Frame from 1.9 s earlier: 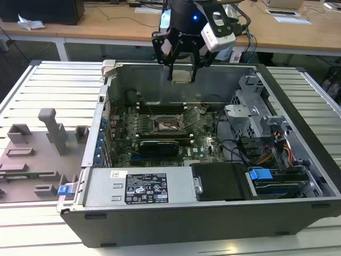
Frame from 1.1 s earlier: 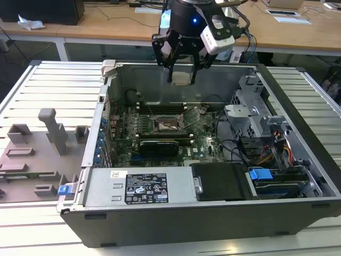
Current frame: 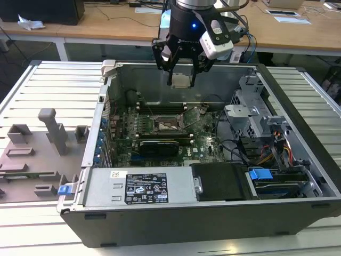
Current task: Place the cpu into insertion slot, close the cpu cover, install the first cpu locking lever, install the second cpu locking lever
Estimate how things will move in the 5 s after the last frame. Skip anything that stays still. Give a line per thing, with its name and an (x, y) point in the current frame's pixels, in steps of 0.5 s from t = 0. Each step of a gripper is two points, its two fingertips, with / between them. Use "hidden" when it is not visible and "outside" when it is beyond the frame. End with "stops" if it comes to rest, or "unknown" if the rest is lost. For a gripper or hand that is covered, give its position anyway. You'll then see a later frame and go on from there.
silver square CPU: (181, 81) (181, 82) (181, 84) (180, 84) (180, 85) (180, 86) (180, 87) (180, 88) (180, 89) stops
gripper: (190, 85)/(171, 84) (190, 86)/(171, 85) (190, 87)/(171, 86) (190, 87)/(171, 87) (189, 88)/(171, 87) (189, 89)/(171, 88) (189, 90)/(171, 90) (189, 91)/(170, 90) stops

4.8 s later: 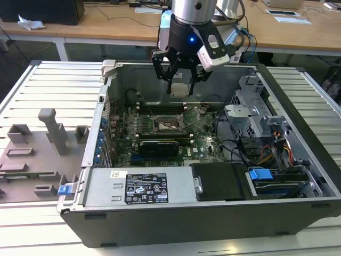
silver square CPU: (180, 90) (180, 93) (179, 95) (178, 96) (176, 97) (175, 102) (175, 105) (175, 107) (174, 108) stops
gripper: (189, 93)/(170, 92) (188, 95)/(170, 95) (188, 98)/(170, 98) (187, 98)/(169, 97) (184, 101)/(167, 100) (184, 105)/(167, 105) (183, 108)/(166, 108) (182, 112)/(166, 112) stops

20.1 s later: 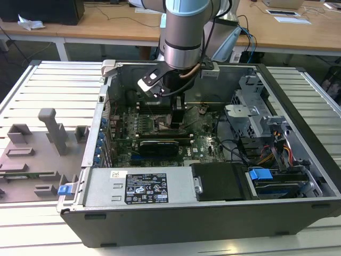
gripper: (175, 128)/(174, 117) (175, 129)/(174, 118) (174, 128)/(173, 117) (170, 127)/(169, 116) (170, 126)/(169, 115) (167, 128)/(167, 118) (168, 129)/(167, 118) (168, 131)/(167, 120) (168, 131)/(167, 120) (168, 131)/(167, 119) (168, 129)/(167, 116)

